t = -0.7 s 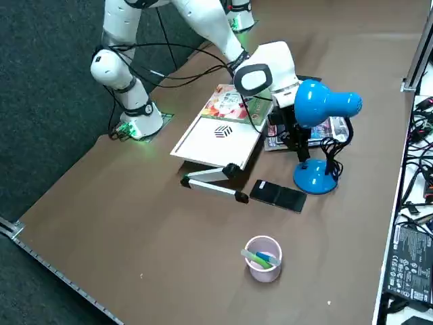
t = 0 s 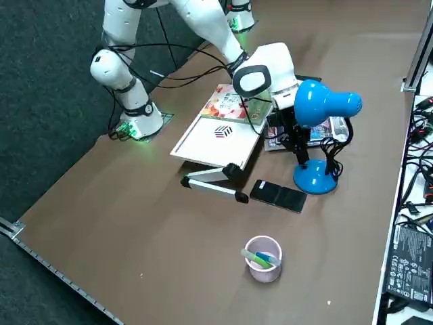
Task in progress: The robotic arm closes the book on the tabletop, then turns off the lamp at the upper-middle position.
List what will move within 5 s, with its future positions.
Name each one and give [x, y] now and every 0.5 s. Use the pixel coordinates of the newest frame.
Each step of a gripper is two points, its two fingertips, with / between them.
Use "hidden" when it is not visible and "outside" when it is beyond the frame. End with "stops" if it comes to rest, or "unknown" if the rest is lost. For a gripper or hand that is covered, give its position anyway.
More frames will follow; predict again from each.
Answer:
gripper: [305, 162]/[305, 161] [306, 164]/[306, 164] [306, 164]/[306, 164] [304, 164]/[304, 164] [301, 164]/[301, 164] [299, 159]/[299, 159] [304, 145]/[304, 145] [303, 125]/[313, 119] [287, 96]/[302, 89] [261, 67]/[276, 59] [243, 51]/[257, 42]

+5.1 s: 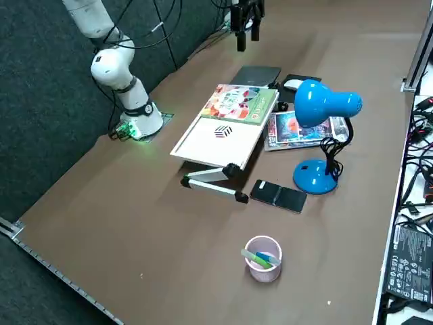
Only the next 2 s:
gripper: [241, 51]/[255, 41] [230, 51]/[246, 39] [226, 54]/[243, 40] [228, 53]/[245, 39] [230, 53]/[247, 39]

